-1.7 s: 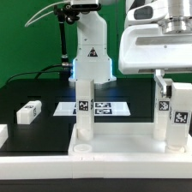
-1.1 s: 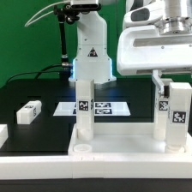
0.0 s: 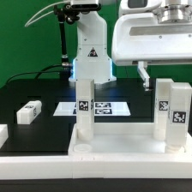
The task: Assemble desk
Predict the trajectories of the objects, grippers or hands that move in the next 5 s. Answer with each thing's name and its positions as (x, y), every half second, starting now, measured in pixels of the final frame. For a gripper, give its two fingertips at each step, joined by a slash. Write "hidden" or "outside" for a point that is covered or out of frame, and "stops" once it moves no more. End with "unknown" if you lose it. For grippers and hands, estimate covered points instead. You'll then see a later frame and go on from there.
white desk leg: (179, 116) (176, 117) (173, 118) (171, 119) (171, 118) (172, 117) (174, 117) (179, 116) (181, 116) stops
gripper: (156, 89)/outside (152, 85)/outside (143, 83)/(185, 86) (152, 93)/outside (162, 97)/(188, 100) (166, 97)/(184, 100) (175, 97)/(187, 102) (187, 98)/outside (176, 92)/outside (165, 94)/outside (167, 99)/outside

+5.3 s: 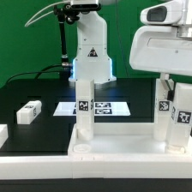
white desk leg: (181, 116) (179, 116) (177, 116) (180, 116) (180, 116) (179, 116) (178, 117) (178, 117) (180, 118) stops
gripper: (174, 100)/outside (178, 101)/outside (186, 102)/outside (187, 101)/outside (171, 99)/outside (160, 97)/outside (169, 99)/(187, 100) (167, 99)/(181, 102) (174, 100)/(177, 103) (172, 98)/outside (169, 98)/outside

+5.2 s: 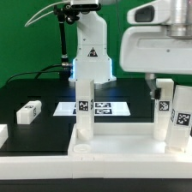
white desk leg: (181, 118) (178, 118) (178, 118) (178, 119) (179, 119) (179, 119) (178, 120) stops
gripper: (164, 98)/outside (167, 99)/(190, 102) (170, 99)/(185, 102) (172, 100)/(175, 105) (169, 99)/(180, 106) (164, 99)/outside (160, 103)/outside (170, 103)/(186, 105) (172, 103)/(180, 106) (171, 104)/(177, 108) (161, 103)/outside

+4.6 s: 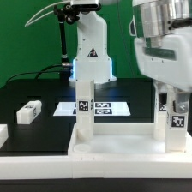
gripper: (167, 104)/(179, 110) (160, 103)/outside (155, 105)/outside (167, 106)/(174, 107) (167, 108)/(167, 108) (169, 102)/(189, 103) (156, 102)/outside (165, 104)/outside (172, 105)/(189, 107) (173, 104)/(184, 108) (187, 107)/(188, 111)

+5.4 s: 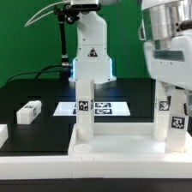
gripper: (177, 106)/(190, 112) (163, 108)/(190, 113) (169, 105)/outside (175, 107)/(190, 109) (183, 106)/(190, 110) (190, 107)/(189, 112) (190, 107)/(190, 114) (184, 102)/outside (170, 104)/outside (161, 107)/outside (170, 108)/(186, 110)

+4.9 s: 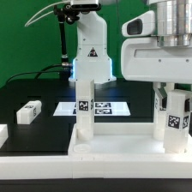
white desk leg: (177, 122) (177, 122) (177, 123) (170, 122) stops
gripper: (170, 108)/(186, 110) (172, 107)/(182, 111) (175, 107)/(176, 112) (172, 107)/(171, 112) (167, 93)/(166, 100) (163, 90)/(162, 97) (158, 90)/(159, 97) (117, 72)/(126, 72) (110, 72)/(130, 70) (51, 74)/(80, 71) (44, 80)/(74, 77)

